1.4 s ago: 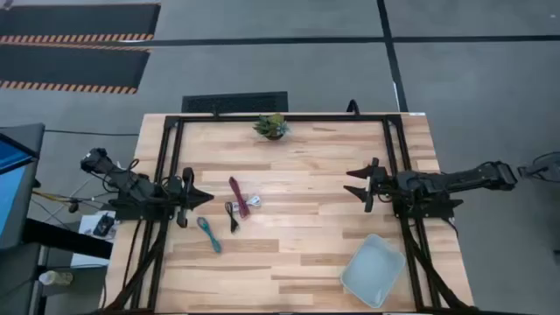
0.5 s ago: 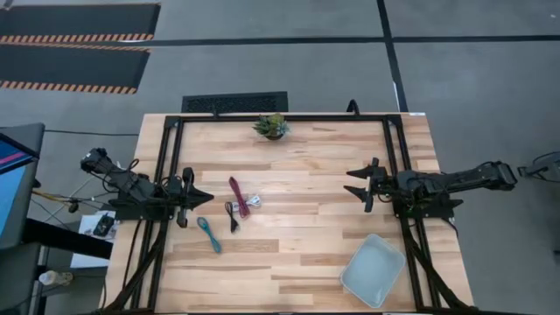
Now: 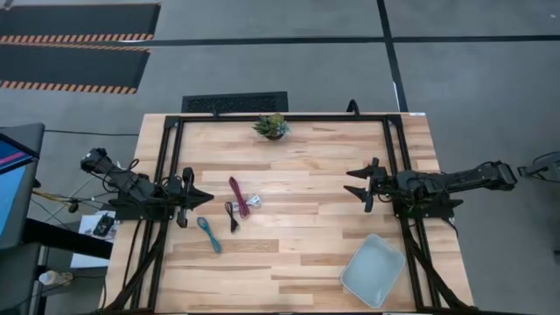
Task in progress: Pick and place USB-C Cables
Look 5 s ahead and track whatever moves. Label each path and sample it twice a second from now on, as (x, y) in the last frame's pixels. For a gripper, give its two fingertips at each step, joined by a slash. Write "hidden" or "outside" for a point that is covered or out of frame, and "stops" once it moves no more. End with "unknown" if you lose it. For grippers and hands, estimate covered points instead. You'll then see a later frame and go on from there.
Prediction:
robot's left gripper: (214, 198)/(214, 198) (214, 198)/(214, 198) (213, 189)/(213, 189) (212, 185)/(212, 185) (210, 174)/(211, 178) (212, 177)/(212, 186) (212, 178)/(212, 187) (212, 180)/(212, 188) (209, 178)/(207, 185) (202, 170)/(199, 177) (204, 168)/(202, 177)
robot's right gripper: (343, 186)/(346, 173) (343, 186)/(346, 173) (343, 186)/(346, 173) (343, 186)/(346, 173) (343, 186)/(346, 173) (343, 186)/(346, 173) (343, 186)/(346, 173) (343, 186)/(346, 173) (343, 184)/(346, 171) (367, 161)/(360, 154) (384, 146)/(374, 138)

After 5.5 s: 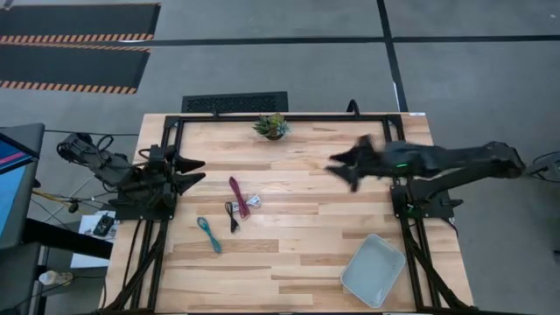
robot's left gripper: (207, 164)/(208, 175) (208, 173)/(210, 183) (216, 181)/(220, 191) (217, 184)/(220, 194) (217, 184)/(220, 193) (219, 185)/(224, 198) (220, 186)/(225, 198) (219, 185)/(224, 198) (218, 183)/(224, 195) (216, 182)/(222, 194) (214, 180)/(223, 190)
robot's right gripper: (322, 169)/(327, 159) (283, 204)/(291, 195) (263, 237)/(268, 230) (255, 237)/(256, 223) (287, 226)/(291, 210) (272, 219)/(278, 204) (262, 214)/(268, 199) (241, 219)/(245, 204) (239, 205)/(246, 191) (255, 207)/(262, 191) (284, 210)/(293, 193)

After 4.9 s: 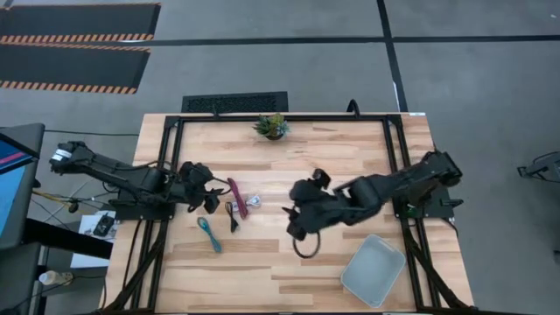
black coiled cable: (232, 217) (232, 217) (232, 217) (231, 217) (233, 218) (251, 220) (282, 216) (323, 228) (354, 250) (365, 270) (369, 264)
robot's left gripper: (214, 178)/(222, 189) (217, 196)/(226, 203) (223, 207)/(233, 214) (231, 214)/(236, 218) (237, 221)/(237, 221) (255, 225)/(256, 225) (287, 215)/(287, 216) (328, 227)/(328, 227) (358, 252)/(358, 252) (369, 271)/(369, 272) (375, 264)/(374, 265)
robot's right gripper: (281, 208)/(290, 192) (291, 216)/(301, 199) (294, 224)/(304, 208) (296, 229)/(306, 212) (313, 227)/(325, 213) (331, 230)/(345, 218) (334, 223)/(346, 208) (342, 192)/(353, 177) stops

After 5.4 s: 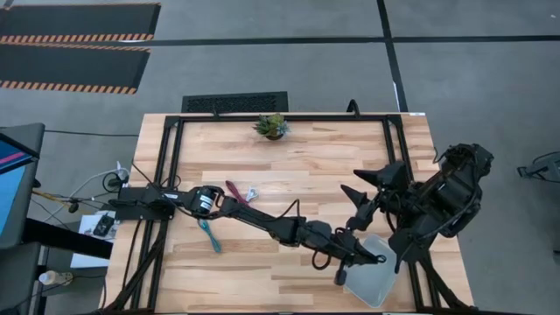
black coiled cable: (372, 259) (376, 261) (374, 268) (370, 269) (368, 274) (367, 277) (367, 275) (375, 284) stops
robot's left gripper: (377, 261)/(377, 261) (380, 264)/(380, 264) (378, 269)/(378, 270) (374, 271)/(374, 272) (371, 279)/(371, 280) (371, 278)/(370, 281) (371, 276)/(371, 279) (372, 272)/(369, 285) (369, 265)/(366, 279) (357, 258)/(351, 273) (342, 226)/(335, 241)
robot's right gripper: (339, 185)/(352, 170) (337, 180)/(350, 165) (338, 186)/(350, 171) (337, 186)/(350, 171) (338, 186)/(350, 170) (338, 185)/(350, 170) (338, 185)/(350, 170) (338, 185)/(350, 170) (338, 185)/(350, 170) (362, 161)/(374, 145) (389, 152)/(396, 135)

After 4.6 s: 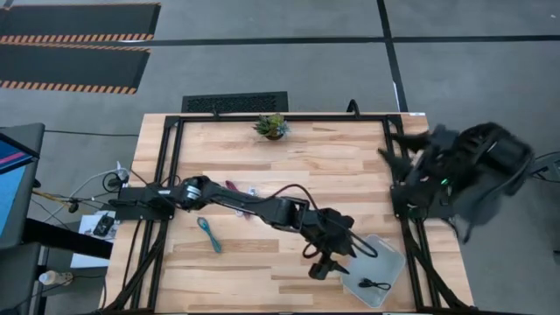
robot's left gripper: (355, 257)/(348, 272) (335, 217)/(329, 233) (274, 177)/(275, 192) (227, 186)/(231, 195) (223, 217)/(224, 227) (215, 228)/(214, 240) (213, 232)/(210, 244) (210, 230)/(207, 242) (210, 226)/(207, 238) (211, 228)/(210, 235) (213, 229)/(213, 229)
robot's right gripper: (376, 150)/(387, 134) (387, 153)/(394, 137) (380, 158)/(385, 148) (382, 155)/(386, 145) (377, 164)/(382, 154) stops

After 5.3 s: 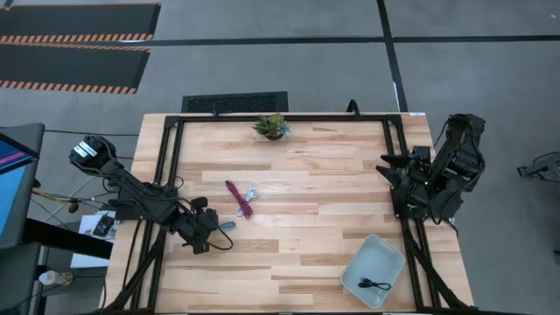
teal coiled cable: (218, 228) (220, 227) (229, 232) (248, 219) (267, 200) (275, 202) (280, 202) (279, 201) (279, 201) (280, 198) (281, 196)
robot's left gripper: (215, 227)/(215, 227) (217, 226)/(217, 226) (226, 233)/(226, 233) (247, 218)/(247, 218) (267, 201)/(267, 201) (281, 205)/(281, 206) (282, 202)/(282, 202) stops
robot's right gripper: (375, 168)/(380, 157) (375, 169)/(379, 159) (375, 169)/(379, 159) (376, 164)/(381, 153) (352, 172)/(362, 162) (314, 185)/(323, 172) (298, 194)/(304, 180) (293, 187)/(299, 173) (290, 191)/(295, 174) (290, 194)/(295, 175) (290, 195)/(294, 176)

